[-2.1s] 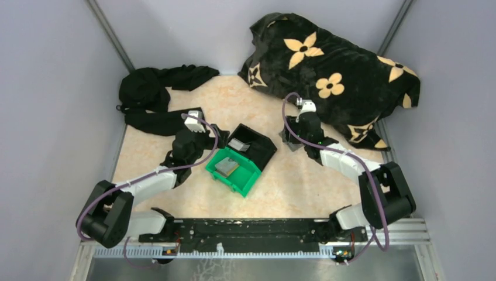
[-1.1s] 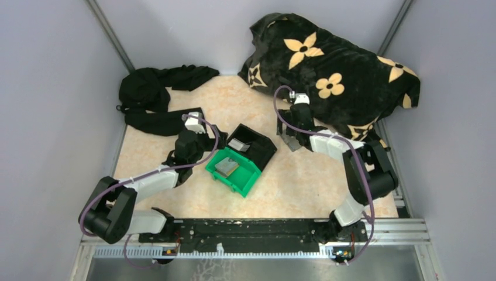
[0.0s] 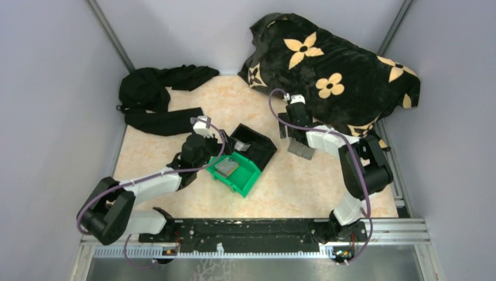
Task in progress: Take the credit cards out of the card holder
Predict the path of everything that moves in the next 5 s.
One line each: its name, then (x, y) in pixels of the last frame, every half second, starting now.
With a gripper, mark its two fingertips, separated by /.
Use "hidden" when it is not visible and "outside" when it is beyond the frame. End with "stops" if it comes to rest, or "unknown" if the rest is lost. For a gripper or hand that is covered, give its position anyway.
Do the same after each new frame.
green bin: (233, 172) (233, 172) (231, 171) (219, 167) (210, 156) (210, 154) (211, 152) (215, 138) (216, 133) stops
black bin: (251, 147) (251, 147) (251, 148) (247, 155) (238, 161) (238, 159) (238, 158) (244, 136) (245, 129) stops
robot's left gripper: (218, 139)/(235, 139) (227, 150)/(231, 150) (222, 157)/(223, 157) (216, 146)/(217, 145) (212, 140)/(222, 137) (210, 140)/(223, 136) (209, 137)/(221, 133) (209, 124)/(221, 120) (206, 120)/(218, 115) (234, 118)/(254, 120) (252, 151)/(263, 157)
robot's right gripper: (285, 132)/(303, 129) (282, 129)/(300, 127) (283, 131)/(301, 129) (282, 134)/(300, 131) (262, 134)/(276, 129) (250, 146)/(262, 140) (249, 142)/(260, 137) (254, 119)/(265, 116) (257, 113)/(270, 110) (279, 138)/(300, 136) (299, 134)/(299, 134)

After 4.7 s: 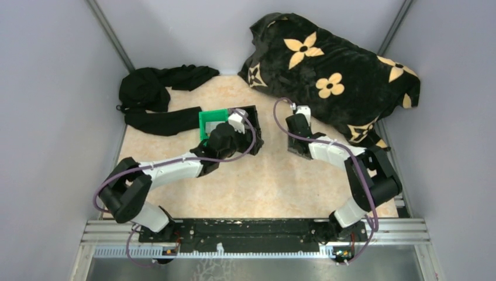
grey card holder: (301, 147) (301, 147) (301, 147) (295, 161) (292, 168) (291, 168) stops
robot's left gripper: (248, 136)/(263, 141) (258, 150)/(270, 157) (262, 139)/(274, 145) (262, 136)/(275, 143) (264, 141)/(275, 147) (275, 151)/(275, 151) (283, 160)/(283, 160) (280, 166)/(280, 166) (270, 159)/(281, 166) (269, 164)/(277, 173) (270, 163)/(277, 172)
robot's right gripper: (294, 140)/(301, 140) (305, 133)/(306, 133) (311, 135)/(317, 136) (304, 142)/(307, 143) (294, 146)/(297, 146) (296, 163)/(296, 163) (302, 176)/(302, 176) (303, 171)/(303, 171) (295, 155)/(302, 156) (290, 156)/(297, 154) (285, 167)/(293, 165)

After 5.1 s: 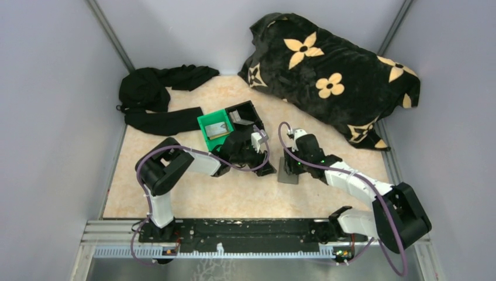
grey card holder: (288, 171) (288, 171) (288, 171) (282, 171) (277, 171) (277, 171) (277, 171) (277, 171) (276, 171) (271, 171) (262, 171)
robot's left gripper: (269, 162)/(276, 171) (268, 160)/(275, 169) (267, 159)/(274, 168) (266, 160)/(274, 168) (266, 158)/(274, 166) (267, 157)/(275, 164) (262, 156)/(271, 160) (260, 156)/(271, 161) (261, 149)/(272, 155) (260, 148)/(271, 155) (251, 141)/(265, 150)
robot's right gripper: (285, 168)/(292, 166) (286, 170)/(292, 168) (291, 168)/(291, 168) (287, 167)/(287, 167) (291, 162)/(292, 162) (303, 158)/(310, 161) (281, 155)/(281, 155) (289, 169)/(289, 169) (287, 172)/(287, 172) (279, 169)/(279, 169) (261, 168)/(261, 168)

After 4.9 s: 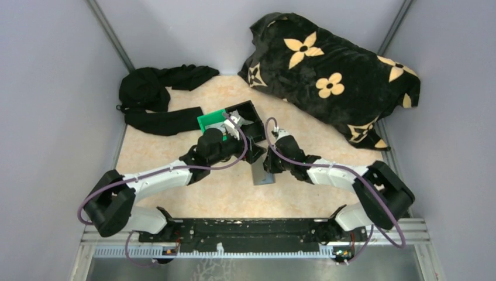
grey card holder: (263, 171) (258, 170) (254, 171) (251, 172) (239, 177) (232, 181) (237, 182) (239, 181) (231, 177) (234, 177) (236, 179)
robot's left gripper: (252, 141)/(266, 150) (250, 145)/(255, 148) (244, 138)/(258, 140) (228, 151)/(243, 152) (221, 150)/(236, 151) (214, 159)/(229, 158) (208, 157)/(224, 155) (209, 152)/(225, 150) (211, 150)/(227, 148) (214, 152)/(230, 152) (219, 159)/(229, 159)
robot's right gripper: (261, 167)/(262, 167) (253, 166)/(253, 166) (242, 170)/(247, 169) (245, 168)/(247, 168) (231, 175)/(231, 175) (222, 184)/(222, 184) (230, 181)/(230, 181) (234, 173)/(234, 173) (225, 161)/(225, 161) (224, 169)/(224, 169) (226, 172)/(226, 172)

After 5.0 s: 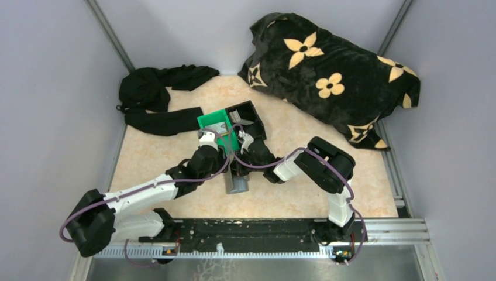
grey card holder: (236, 179) (236, 179) (236, 182) (235, 185) (237, 189) (238, 190) (239, 190) (238, 189) (239, 188) (236, 186) (233, 186)
robot's left gripper: (219, 159)/(229, 159) (225, 162)/(234, 162) (223, 172)/(230, 171) (206, 189)/(213, 188) (211, 186)/(217, 184) (217, 182)/(222, 181) (217, 182)/(224, 181) (216, 182)/(223, 181) (214, 183)/(221, 182) (211, 176)/(219, 174) (210, 174)/(218, 172)
robot's right gripper: (226, 172)/(226, 172) (226, 172)/(226, 172) (226, 173)/(226, 173) (229, 175)/(229, 175) (239, 175)/(242, 174) (249, 184)/(249, 184) (252, 196)/(252, 196) (246, 196)/(246, 196) (242, 185)/(242, 185) (236, 182)/(236, 182) (232, 184)/(232, 184)

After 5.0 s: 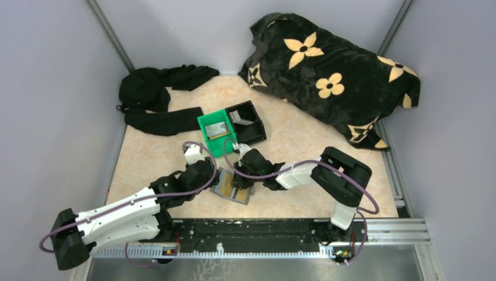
grey card holder: (233, 186) (236, 187) (241, 189) (241, 190) (241, 188) (241, 182) (241, 182) (241, 182) (245, 179) (247, 180) (250, 181)
robot's left gripper: (211, 173)/(219, 172) (228, 173)/(230, 173) (228, 180)/(231, 180) (231, 178)/(234, 178) (226, 182)/(229, 182) (223, 188)/(228, 188) (223, 187)/(228, 187) (222, 187)/(227, 187) (225, 184)/(230, 184) (228, 181)/(232, 181) (228, 180)/(233, 179)
robot's right gripper: (232, 184)/(232, 184) (233, 184)/(233, 184) (240, 183)/(240, 183) (239, 203)/(239, 203) (254, 203)/(254, 203) (260, 179)/(260, 179) (249, 175)/(250, 175) (237, 182)/(239, 181) stops

